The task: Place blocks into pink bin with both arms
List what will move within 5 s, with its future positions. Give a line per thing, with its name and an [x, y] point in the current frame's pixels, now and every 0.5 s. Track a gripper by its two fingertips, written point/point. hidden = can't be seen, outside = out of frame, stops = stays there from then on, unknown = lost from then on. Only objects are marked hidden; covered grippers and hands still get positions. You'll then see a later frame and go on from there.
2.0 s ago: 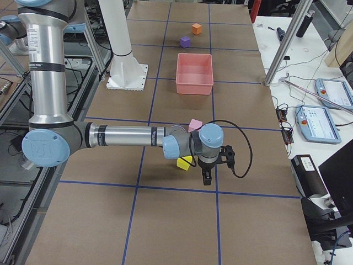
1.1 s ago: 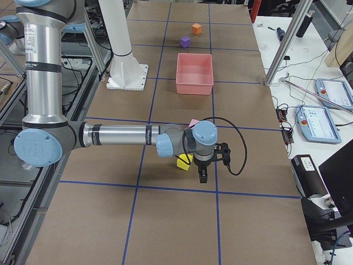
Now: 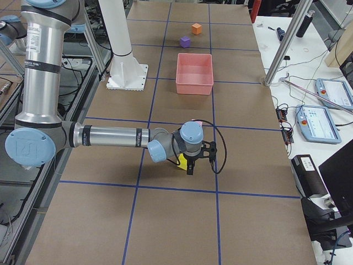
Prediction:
yellow block: [184, 162] [184, 162] [184, 162] [184, 162] [185, 161] [190, 146] [196, 127] [203, 108] [195, 93] [186, 79] [184, 76]
robot's left gripper: outside outside outside outside outside/[200, 3] [199, 11]/[198, 14] [198, 18]/[195, 22] [197, 22]/[193, 26] [197, 23]/[193, 28] [199, 24]/[194, 29] [197, 28]/[193, 32]
robot's right gripper: [192, 153]/[190, 170] [190, 151]/[186, 166] [188, 151]/[184, 165] [187, 151]/[183, 165] [185, 152]/[181, 165] [187, 147]/[185, 156] [196, 123]/[194, 133] [201, 89]/[198, 98] [195, 68]/[192, 76] [185, 67]/[183, 74] [183, 72]/[181, 78]

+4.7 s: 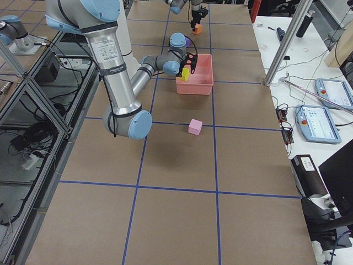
pink block: [195, 127] [195, 127] [195, 127] [195, 127] [195, 127] [195, 127] [195, 128] [196, 126] [197, 118] [198, 108] [198, 93]
orange block: [196, 29] [198, 28] [200, 28] [200, 34] [198, 50] [197, 62] [196, 68] [195, 72] hidden hidden hidden
robot's left gripper: [198, 25]/[193, 30] [195, 29]/[192, 32] [196, 28]/[195, 29] [197, 37]/[199, 38] [194, 55]/[196, 57] [194, 63]/[196, 66] [196, 63]/[199, 67] [201, 57]/[204, 62] [200, 42]/[200, 47] [194, 33]/[192, 38] [191, 34]/[187, 40]
robot's right gripper: [183, 69]/[180, 76] [186, 72]/[183, 79] [195, 64]/[190, 76] [205, 76]/[198, 88] [205, 96]/[200, 108] [203, 111]/[198, 123] [199, 119]/[195, 130] [197, 124]/[194, 131] [197, 119]/[195, 125] [202, 95]/[199, 102] [201, 74]/[198, 80]

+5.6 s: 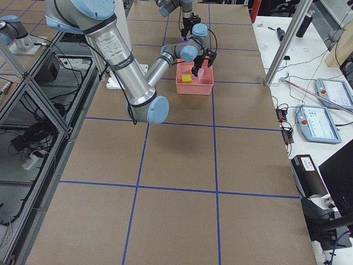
pink block: [198, 74] [199, 82] [200, 82] [200, 82] hidden hidden hidden hidden hidden hidden [200, 82]
purple block: [185, 42] [185, 42] [184, 42] [184, 42] [186, 44] [190, 47] [189, 56] [186, 66] [185, 69] stops
robot's left gripper: [191, 35]/[185, 40] [190, 36]/[183, 41] [188, 38]/[181, 43] [186, 40]/[181, 43] [187, 41]/[184, 43] [193, 48]/[191, 49] [194, 50]/[192, 54] [189, 36]/[186, 39] [191, 21]/[188, 25] [196, 5]/[193, 10] [194, 1]/[192, 5]
robot's right gripper: [199, 71]/[196, 76] [201, 71]/[197, 78] [202, 69]/[197, 78] [206, 71]/[200, 81] [205, 92]/[201, 104] [202, 104]/[199, 117] [202, 106]/[199, 118] [203, 108]/[200, 121] [198, 129]/[197, 143] [189, 148]/[190, 165] [190, 150]/[191, 169]

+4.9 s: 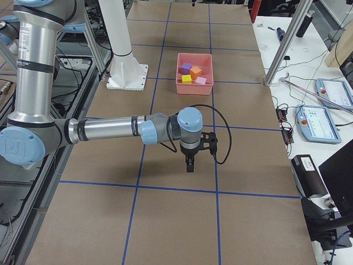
robot's right gripper: [190, 151]/[190, 169] [195, 148]/[195, 166] [197, 149]/[197, 167] [200, 154]/[200, 172] [200, 156]/[199, 173] [201, 151]/[201, 169] [201, 147]/[201, 165] [202, 151]/[201, 169] [202, 147]/[202, 165] [206, 147]/[207, 165] [206, 148]/[207, 165]

